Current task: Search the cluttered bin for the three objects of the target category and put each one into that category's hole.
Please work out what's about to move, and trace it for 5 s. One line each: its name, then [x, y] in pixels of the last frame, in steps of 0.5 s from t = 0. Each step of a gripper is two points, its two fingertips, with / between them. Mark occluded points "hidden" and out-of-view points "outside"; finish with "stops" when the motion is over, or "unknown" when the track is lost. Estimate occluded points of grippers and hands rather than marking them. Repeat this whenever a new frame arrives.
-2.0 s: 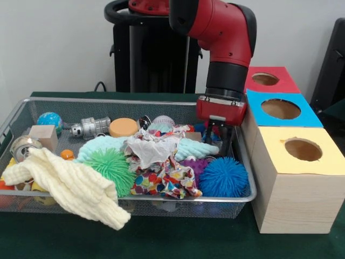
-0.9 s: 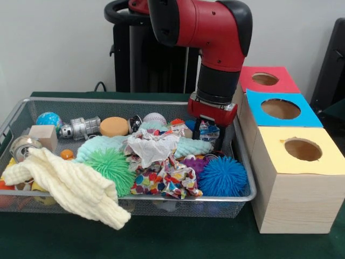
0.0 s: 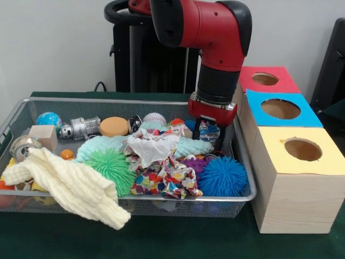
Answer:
gripper: [208, 147]/[195, 143] [197, 145]/[197, 145] [197, 145]/[197, 145] [213, 146]/[196, 142] [213, 146]/[196, 142] [213, 145]/[196, 141] [216, 142]/[198, 138] [216, 141]/[199, 137] [216, 141]/[199, 137] [216, 141]/[199, 137] [214, 144]/[197, 140]

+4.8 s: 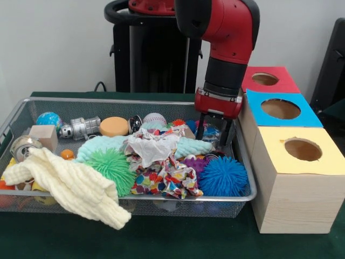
gripper: [215, 143]/[198, 139] [214, 144]/[197, 140] [212, 144]/[198, 141] [197, 145]/[197, 145] [199, 144]/[199, 144] [203, 138]/[203, 138] [210, 131]/[210, 131] [215, 128]/[207, 126] [217, 130]/[199, 126] [213, 134]/[196, 130] [212, 136]/[196, 133]

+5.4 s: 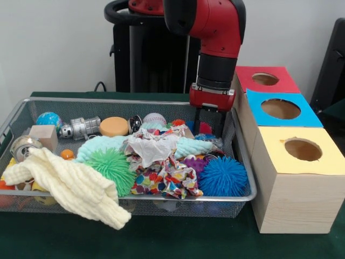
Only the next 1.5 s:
gripper: [212, 135]/[195, 132] [202, 134]/[195, 132] [198, 132]/[198, 132] [205, 134]/[189, 130]

